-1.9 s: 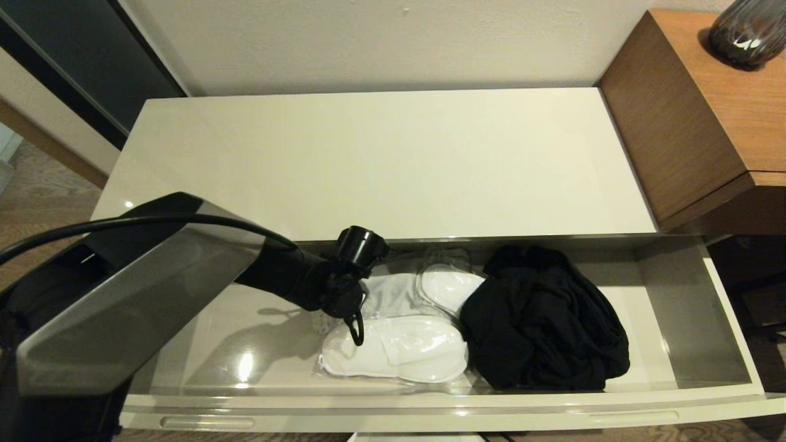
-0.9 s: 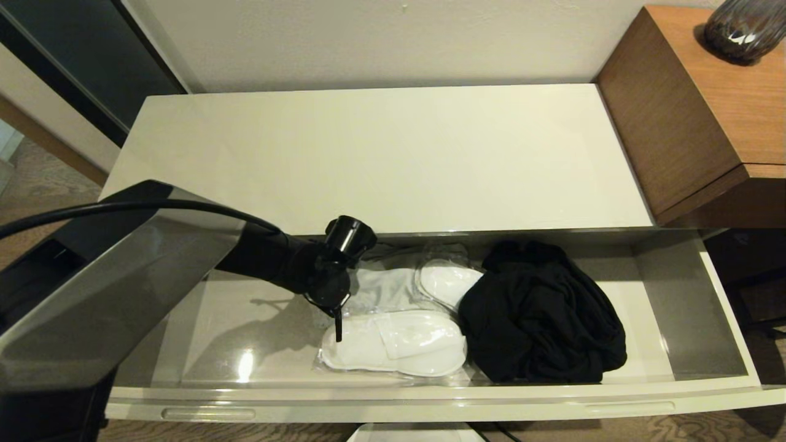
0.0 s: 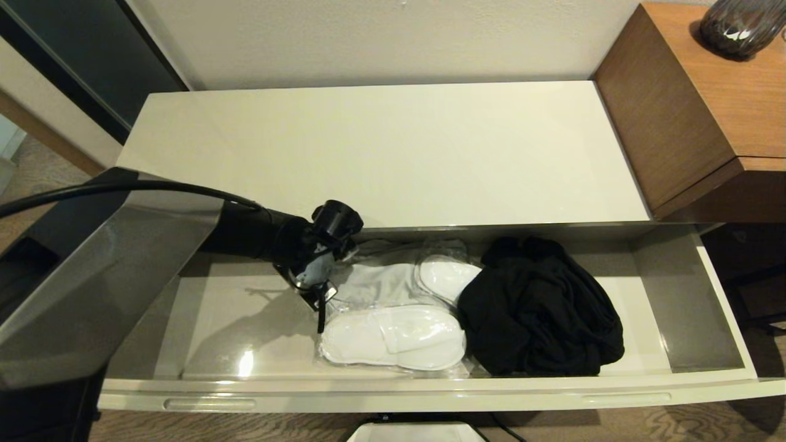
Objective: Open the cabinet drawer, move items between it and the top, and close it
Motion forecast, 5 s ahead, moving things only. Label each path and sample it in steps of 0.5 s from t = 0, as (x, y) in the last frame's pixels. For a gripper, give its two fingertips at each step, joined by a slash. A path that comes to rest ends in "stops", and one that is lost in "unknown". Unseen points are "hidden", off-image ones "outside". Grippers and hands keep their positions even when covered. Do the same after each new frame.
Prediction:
white slippers in plastic wrap: (393, 336) (392, 333) (392, 331) (395, 331) (396, 330) (397, 328) (395, 327) (393, 327) (393, 315) (393, 307) (393, 307)
cream cabinet drawer: (411, 318) (410, 313) (410, 312) (415, 312) (415, 309) (415, 307) (414, 306) (413, 306) (412, 292) (411, 282) (411, 282)
light gray garment: (379, 282) (378, 279) (378, 277) (381, 279) (381, 277) (382, 275) (380, 274) (378, 274) (379, 264) (379, 258) (379, 258)
robot's left gripper: (288, 259)/(289, 260) (280, 254)/(282, 256) (264, 264)/(266, 265) (180, 223)/(183, 223) outside outside (159, 207)/(163, 207) (193, 225)/(197, 225) (192, 224)/(196, 224) (195, 223)/(198, 224) (182, 231)/(185, 232)

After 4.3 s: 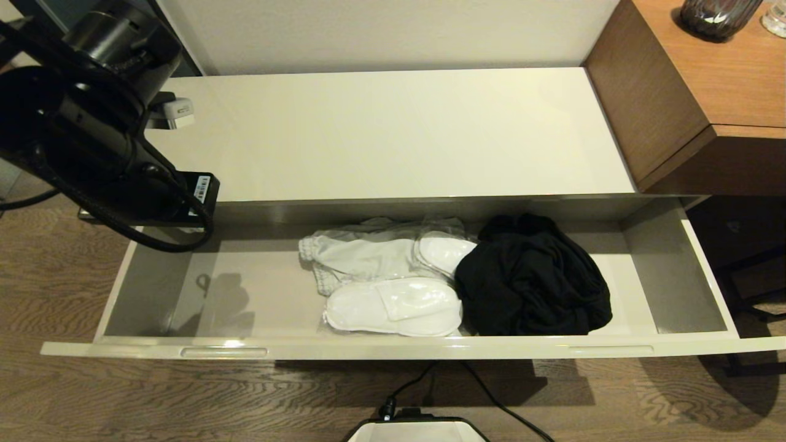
robot's left gripper: (194, 223)/(197, 223) (192, 227)/(196, 227) (179, 228)/(182, 228) (184, 251)/(187, 252) (235, 297)/(238, 297) (275, 274)/(278, 274) (296, 281)/(299, 281) (326, 311)/(328, 311) (342, 324)/(344, 324) (350, 299)/(352, 299) (342, 296)/(356, 298)

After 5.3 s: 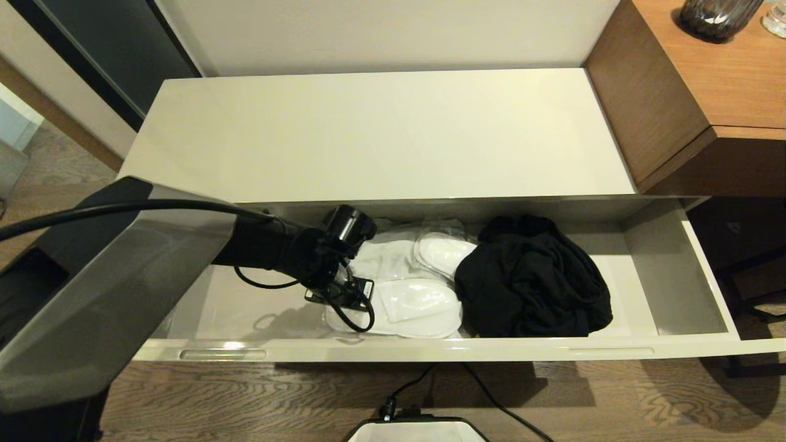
robot's left gripper: (337, 294)/(365, 299) (333, 265)/(366, 289) (341, 233)/(370, 270) (346, 233)/(373, 276) (349, 236)/(374, 279) (356, 227)/(374, 275) (366, 236)/(382, 285) (374, 236)/(391, 286) (379, 242)/(396, 292) (367, 261)/(382, 310) (367, 275)/(381, 324)

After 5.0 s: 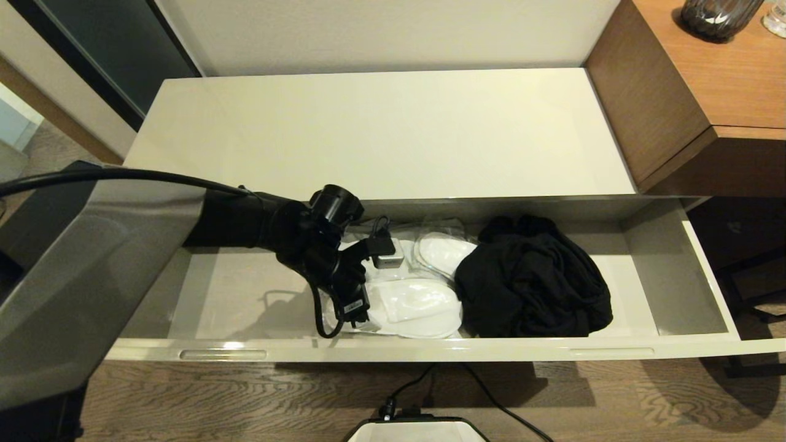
white slippers in plastic wrap: (393, 307) (393, 307) (396, 310) (401, 321) (405, 308) (401, 277) (397, 247) (387, 217) (348, 190) (327, 162) (324, 151)
cream cabinet drawer: (411, 282) (411, 282) (412, 286) (413, 298) stops
robot's left gripper: (367, 275)/(381, 324) (376, 280)/(390, 327) (387, 290)/(401, 336) (390, 298)/(403, 342) (398, 277)/(407, 297) (389, 246)/(390, 247) (390, 224)/(391, 226) (375, 186)/(376, 188) (341, 173)/(343, 174) (313, 167)/(315, 168) (309, 164)/(311, 165)

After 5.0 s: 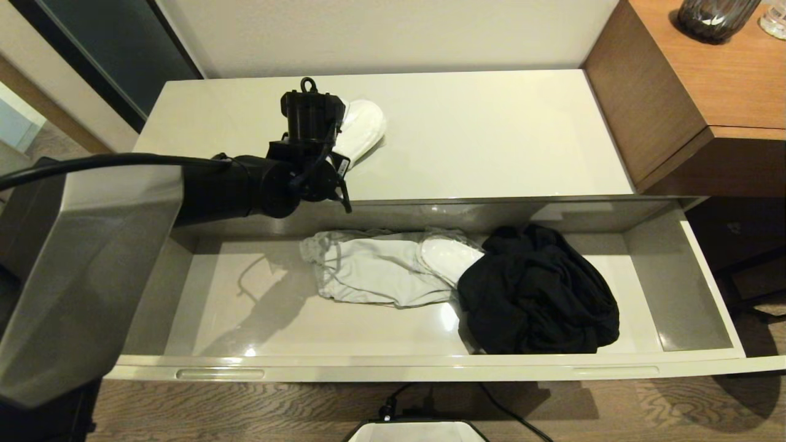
white slippers in plastic wrap: (324, 151) (324, 151) (326, 149) (330, 144) (336, 136) stops
robot's left gripper: (309, 164)/(311, 165) (308, 165)/(309, 166) (297, 160)/(318, 169) (292, 135)/(330, 150) (268, 84)/(324, 107) (262, 60)/(327, 89) (305, 144)/(364, 170) (314, 238)/(373, 255) (300, 276)/(357, 286) (298, 269)/(350, 277) (323, 232)/(367, 253)

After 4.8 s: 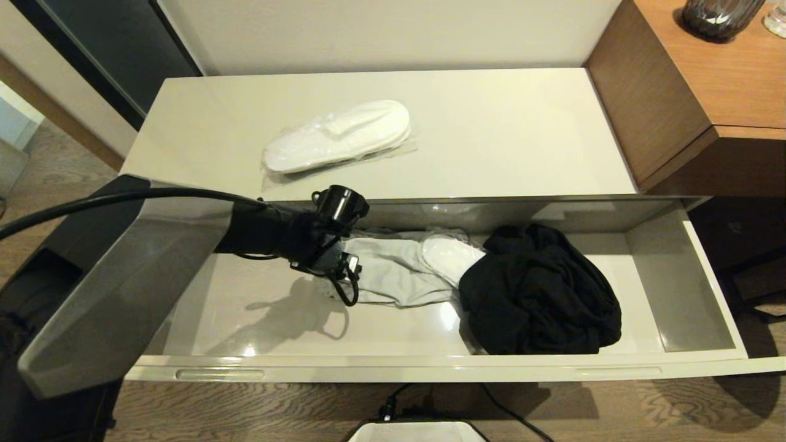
robot's left gripper: (304, 252)/(352, 266) (338, 225)/(377, 255) (341, 231)/(377, 267) (370, 249)/(395, 296) (400, 248)/(418, 299) (386, 262)/(404, 307) (389, 272)/(406, 317) (363, 230)/(386, 270) (346, 218)/(371, 259) (349, 226)/(373, 267) (372, 258)/(394, 300)

